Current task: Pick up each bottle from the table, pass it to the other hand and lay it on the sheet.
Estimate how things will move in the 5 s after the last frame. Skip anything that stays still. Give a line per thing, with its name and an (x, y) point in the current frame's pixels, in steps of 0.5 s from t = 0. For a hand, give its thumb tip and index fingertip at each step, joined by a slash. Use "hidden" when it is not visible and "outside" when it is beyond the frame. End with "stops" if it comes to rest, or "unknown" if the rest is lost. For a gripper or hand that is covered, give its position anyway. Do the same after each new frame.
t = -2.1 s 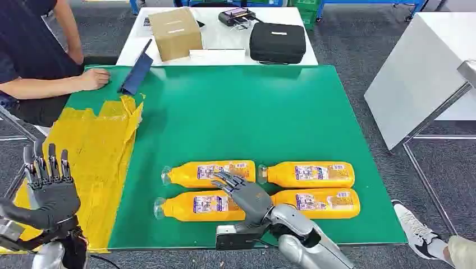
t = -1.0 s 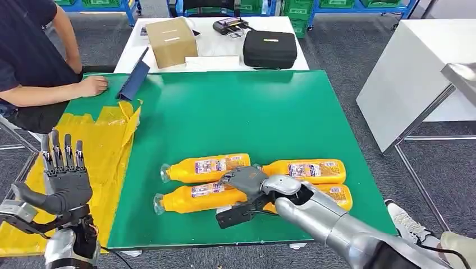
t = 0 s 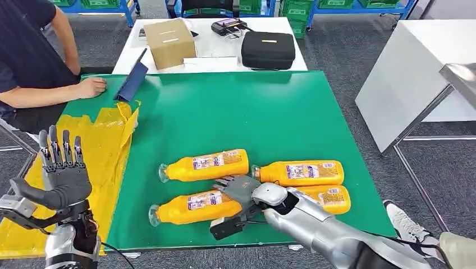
orange detergent bottle: (198, 208) (197, 210) (199, 193) (217, 156) (212, 158) (165, 189) (162, 198) (157, 202) (144, 196) (117, 178) (84, 170)
left robot hand: (12, 181)/(43, 131) (11, 178)/(42, 129) (9, 186)/(41, 136) (24, 202)/(48, 151) (87, 202)/(84, 149) (151, 218)/(141, 152) (160, 226)/(156, 161) (166, 225)/(159, 177) (158, 216)/(148, 178) (129, 197)/(118, 160) (98, 186)/(90, 152)
right robot hand: (222, 219)/(213, 186) (221, 221)/(214, 188) (220, 213)/(218, 181) (218, 205)/(241, 159) (215, 205)/(236, 159) (190, 230)/(190, 183) (187, 233)/(181, 187) (186, 233)/(177, 190) (193, 223)/(182, 182) (210, 199)/(203, 157) (226, 171)/(224, 127)
human hand on the left: (68, 67)/(76, 75) (67, 65)/(74, 74) (69, 62)/(76, 70) (68, 57)/(76, 65) stops

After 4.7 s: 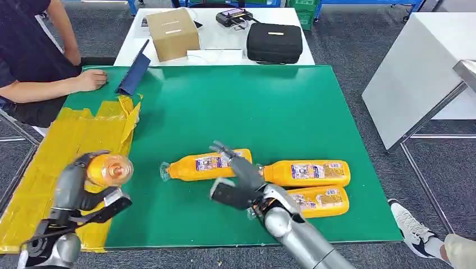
orange detergent bottle: (106, 171) (68, 169) (82, 179) (101, 177) (102, 172) (92, 158) (58, 99) (82, 76) (101, 78) (97, 78) (98, 77)
orange detergent bottle: (208, 166) (208, 166) (208, 166) (208, 166) (208, 167) (208, 172) (208, 164) (198, 133) (158, 134) (128, 156) (117, 171)
left robot hand: (118, 189)/(106, 152) (85, 184)/(80, 152) (97, 194)/(97, 163) (103, 194)/(118, 151) (110, 172)/(123, 125) (95, 145)/(123, 106) (69, 139)/(103, 102) (69, 157)/(89, 114) (103, 178)/(94, 135) (123, 190)/(102, 147) (125, 199)/(106, 155)
right robot hand: (217, 189)/(211, 147) (231, 160)/(232, 114) (229, 159)/(231, 114) (225, 170)/(217, 129) (228, 181)/(219, 148) (227, 188)/(224, 159) (223, 183)/(226, 155) (210, 168)/(223, 132) (182, 176)/(189, 131) (164, 193)/(162, 147) (157, 204)/(153, 160)
human hand on the right: (100, 71)/(106, 75) (100, 71)/(106, 74) (100, 70)/(106, 74) (100, 71)/(106, 74) (77, 118)/(73, 128) (73, 135)/(60, 158) (70, 105)/(75, 121) (91, 94)/(95, 107) (102, 95)/(104, 108) (97, 90)/(102, 101) (93, 84)/(98, 94)

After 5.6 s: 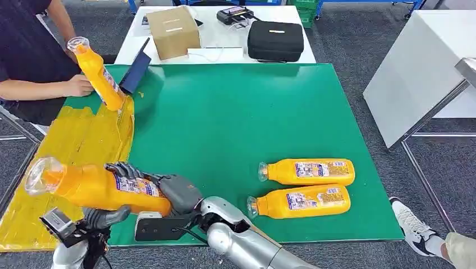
orange detergent bottle: (103, 189) (99, 179) (68, 213) (58, 221) (69, 217) (75, 211) (78, 207) (72, 188) (59, 137) (46, 87) (68, 81)
orange detergent bottle: (301, 202) (301, 202) (301, 202) (301, 202) (301, 202) (301, 202) (301, 202) (303, 204) (308, 210) (312, 215) (273, 170)
left robot hand: (128, 210)/(112, 165) (119, 193)/(95, 158) (85, 224)/(76, 192) (76, 232)/(74, 200) (90, 232)/(82, 192) (82, 223)/(81, 174) (51, 206)/(64, 155) (15, 186)/(43, 140) (17, 172)/(45, 128) (19, 158)/(48, 117) (42, 170)/(74, 128)
right robot hand: (147, 217)/(141, 175) (195, 197)/(184, 147) (251, 196)/(250, 140) (268, 213)/(270, 158) (283, 227)/(279, 174) (297, 223)/(291, 170) (306, 212)/(302, 165) (311, 209)/(308, 170) (321, 220)/(317, 182) (331, 232)/(325, 194) (285, 203)/(293, 165)
human hand on the right: (88, 77)/(94, 85) (88, 76)/(94, 85) (88, 75)/(95, 84) (89, 75)/(96, 84) (91, 76)/(98, 85) (90, 75)/(96, 83) (73, 102)/(72, 118) (51, 136)/(40, 163) (52, 120)/(48, 141) (54, 104)/(57, 119) (75, 100)/(82, 115)
human hand on the left: (68, 54)/(77, 62) (68, 54)/(77, 62) (68, 54)/(77, 62) (70, 54)/(79, 63) (71, 55)/(80, 64) (71, 56)/(80, 65) (72, 56)/(81, 65) (73, 57)/(82, 66) (75, 57)/(84, 66) (77, 57)/(86, 66) (73, 53)/(81, 62)

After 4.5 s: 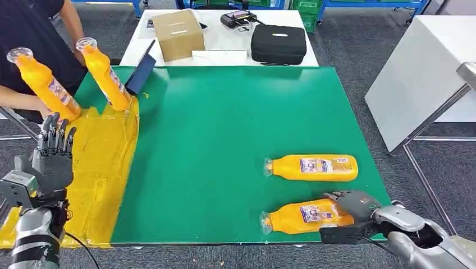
orange detergent bottle: (46, 87) (68, 81) (77, 78) (77, 77) (77, 77) (77, 77) (77, 77) (77, 77) (77, 77) (78, 77) (81, 76)
orange detergent bottle: (312, 215) (273, 170) (231, 137) (167, 144) (128, 166) (122, 175) (131, 177) (131, 182) (100, 198) (94, 198) (99, 187)
left robot hand: (19, 158)/(48, 117) (42, 170)/(74, 128) (95, 184)/(114, 133) (140, 191)/(136, 132) (148, 193)/(134, 133) (147, 195)/(133, 145) (156, 196)/(142, 158) (153, 200)/(132, 169) (113, 213)/(108, 180) (108, 213)/(105, 180) (117, 202)/(108, 168)
right robot hand: (331, 232)/(325, 194) (285, 203)/(293, 165) (240, 179)/(255, 141) (188, 188)/(199, 146) (161, 207)/(165, 162) (159, 214)/(161, 168) (163, 213)/(166, 167) (206, 194)/(203, 148) (271, 167)/(266, 125) (291, 168)/(286, 122) (287, 174)/(289, 131)
human hand on the right: (54, 104)/(57, 119) (75, 100)/(82, 115) (80, 85)/(88, 95) (77, 76)/(85, 83) stops

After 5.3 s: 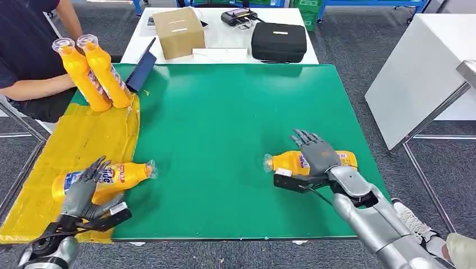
orange detergent bottle: (103, 181) (101, 181) (93, 172) (34, 134) (28, 114) (40, 100) (51, 86) (51, 80) stops
orange detergent bottle: (312, 163) (312, 163) (312, 163) (310, 164) (307, 164) (304, 165) (302, 165) (260, 147) (244, 138) (201, 154) (160, 175)
left robot hand: (123, 195)/(109, 161) (120, 188)/(115, 155) (117, 188)/(113, 156) (123, 178)/(120, 146) (123, 173)/(126, 142) (121, 169)/(130, 140) (119, 166)/(134, 139) (98, 167)/(128, 137) (97, 173)/(127, 136) (119, 179)/(132, 135) (147, 192)/(143, 137)
right robot hand: (284, 178)/(291, 137) (300, 181)/(307, 147) (318, 179)/(328, 145) (321, 179)/(327, 149) (320, 179)/(325, 151) (319, 180)/(323, 151) (318, 180)/(322, 152) (270, 179)/(282, 149) (254, 174)/(270, 143) (221, 192)/(233, 155) (181, 215)/(190, 174)
human hand on the right: (80, 73)/(88, 80) (70, 131)/(65, 142) (76, 151)/(64, 165) (32, 114)/(27, 131) outside outside outside outside outside outside outside

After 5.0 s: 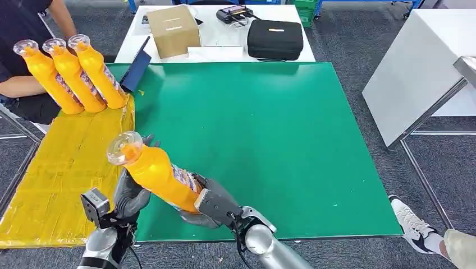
orange detergent bottle: (160, 175) (163, 175) (160, 177) (150, 184) (148, 187) (137, 182) (125, 175) (92, 177) (72, 188) (83, 202) (91, 201)
left robot hand: (147, 192)/(143, 137) (152, 194)/(149, 138) (162, 201)/(164, 143) (170, 213)/(174, 156) (170, 214)/(168, 172) (159, 205)/(144, 170) (144, 193)/(116, 165) (104, 196)/(81, 165) (79, 206)/(67, 174) (88, 219)/(85, 186) (100, 219)/(95, 178)
right robot hand: (181, 215)/(190, 174) (179, 215)/(193, 176) (178, 217)/(190, 178) (177, 222)/(185, 183) (176, 224)/(183, 185) (189, 218)/(193, 174) (205, 209)/(207, 159) (231, 191)/(235, 140) (250, 178)/(255, 128) (253, 176)/(258, 125) (253, 175)/(257, 123)
human hand on the right: outside outside outside outside outside outside (54, 83)/(61, 91) (54, 83)/(62, 91) (57, 84)/(64, 92) (57, 89)/(65, 95) (51, 94)/(58, 101)

